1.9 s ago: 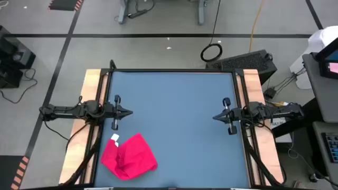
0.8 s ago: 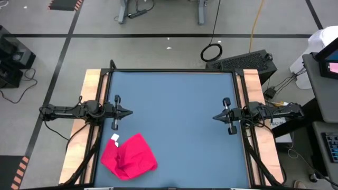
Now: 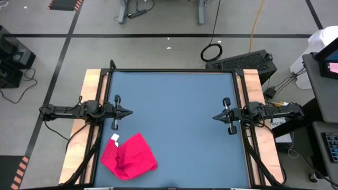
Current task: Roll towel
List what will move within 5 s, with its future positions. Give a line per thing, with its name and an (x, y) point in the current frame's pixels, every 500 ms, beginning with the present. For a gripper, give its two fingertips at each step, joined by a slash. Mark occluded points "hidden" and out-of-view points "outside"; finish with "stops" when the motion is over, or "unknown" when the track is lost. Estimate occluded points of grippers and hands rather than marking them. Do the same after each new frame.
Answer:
robot's left gripper: (133, 113)/(133, 113) (133, 113)/(133, 113) (133, 113)/(133, 113) (133, 113)/(133, 113) (133, 113)/(133, 113) (133, 113)/(133, 113) (132, 112)/(132, 112) (122, 100)/(122, 101) (120, 92)/(120, 93) (134, 101)/(134, 101) (136, 106)/(136, 106)
robot's right gripper: (213, 118)/(213, 118) (213, 118)/(213, 118) (213, 118)/(213, 118) (213, 118)/(213, 118) (213, 118)/(213, 118) (213, 118)/(213, 118) (213, 118)/(213, 118) (212, 114)/(212, 114) (212, 114)/(212, 114) (212, 110)/(212, 110) (222, 101)/(222, 101)

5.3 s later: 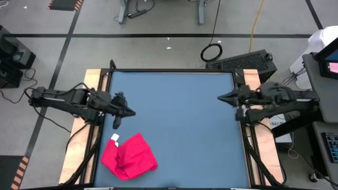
pink towel: (129, 158) (129, 158) (129, 158) (130, 158) (131, 157) (138, 147) (146, 135) (151, 127) (153, 123) (155, 128) (157, 130)
robot's left gripper: (136, 114)/(136, 115) (137, 128)/(137, 135) (137, 132)/(138, 140) (139, 134)/(140, 139) (140, 136)/(140, 136) (152, 125)/(152, 125) (159, 117)/(159, 117) (162, 107)/(162, 107) (163, 104)/(163, 104) (164, 121)/(164, 121) (163, 125)/(163, 125)
robot's right gripper: (217, 98)/(217, 98) (197, 113)/(197, 113) (184, 130)/(184, 130) (179, 142)/(179, 142) (176, 143)/(176, 143) (168, 141)/(168, 141) (168, 142)/(168, 139) (179, 134)/(180, 129) (171, 127)/(172, 122) (178, 127)/(180, 121) (174, 135)/(173, 130)

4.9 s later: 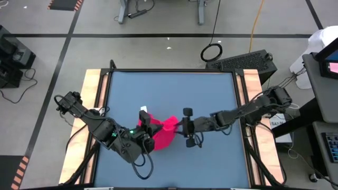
pink towel: (156, 131) (159, 127) (162, 122) (164, 118) (160, 119) (162, 113) (176, 90) (182, 71) (181, 93) (181, 106) (180, 115)
robot's left gripper: (163, 125)/(163, 126) (158, 112)/(158, 112) (150, 96)/(150, 96) (150, 87)/(150, 88) (149, 88)/(149, 88) (153, 87)/(153, 87) (154, 48)/(154, 49) (150, 61)/(150, 61) (147, 83)/(147, 83) (146, 110)/(146, 110) (146, 132)/(146, 132)
robot's right gripper: (174, 132)/(174, 127) (173, 145)/(172, 140) (170, 137)/(170, 137) (182, 131)/(183, 130) (183, 134)/(183, 133) (188, 123)/(188, 122) (205, 76)/(205, 76) (220, 70)/(220, 70) (213, 91)/(213, 91) (211, 109)/(211, 109) (208, 135)/(208, 135)

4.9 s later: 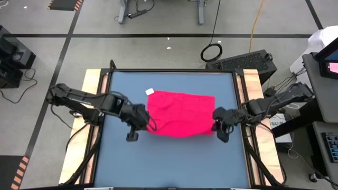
pink towel: (181, 113) (179, 119) (178, 124) (177, 128) (177, 130) (177, 130) (177, 130) (177, 128) (176, 127) stops
robot's left gripper: (147, 129)/(147, 129) (144, 136)/(144, 136) (143, 143)/(143, 144) (150, 131)/(150, 138) (160, 112)/(161, 119) (155, 105)/(156, 108) (146, 95)/(147, 97) (148, 97)/(149, 99) (144, 97)/(145, 99) (145, 89)/(146, 91) (146, 89)/(148, 92)
robot's right gripper: (209, 130)/(209, 130) (208, 147)/(208, 147) (208, 158)/(208, 155) (209, 160)/(209, 155) (210, 153)/(210, 149) (199, 121)/(199, 119) (196, 112)/(196, 112) (195, 111)/(195, 111) (193, 118)/(193, 118) (192, 114)/(192, 114) (192, 114)/(192, 114)

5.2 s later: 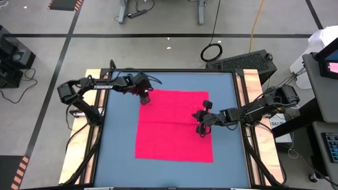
robot's left gripper: (146, 89)/(149, 95) (146, 87)/(147, 94) (145, 89)/(146, 96) (146, 94)/(146, 95) (141, 87)/(142, 89) (143, 86)/(145, 92) (143, 90)/(144, 94) (143, 92)/(143, 92) (143, 89)/(143, 90) (139, 88)/(141, 92) (140, 86)/(142, 93)

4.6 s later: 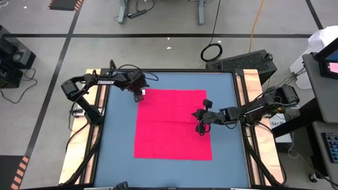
robot's left gripper: (139, 88)/(141, 93) (142, 85)/(143, 92) (143, 89)/(144, 96) (142, 92)/(143, 92) (142, 90)/(142, 90) (143, 95)/(144, 96) (153, 108)/(153, 109) (158, 116)/(158, 118) (157, 124)/(157, 126) (163, 127)/(163, 129) (177, 137)/(177, 143)
robot's right gripper: (192, 114)/(192, 114) (192, 114)/(192, 114) (192, 113)/(192, 113) (192, 113)/(192, 113) (193, 105)/(193, 105) (197, 93)/(199, 91) (200, 133)/(200, 129) (207, 159)/(206, 154) (206, 159)/(206, 152) (206, 154)/(206, 154) (201, 149)/(201, 149)

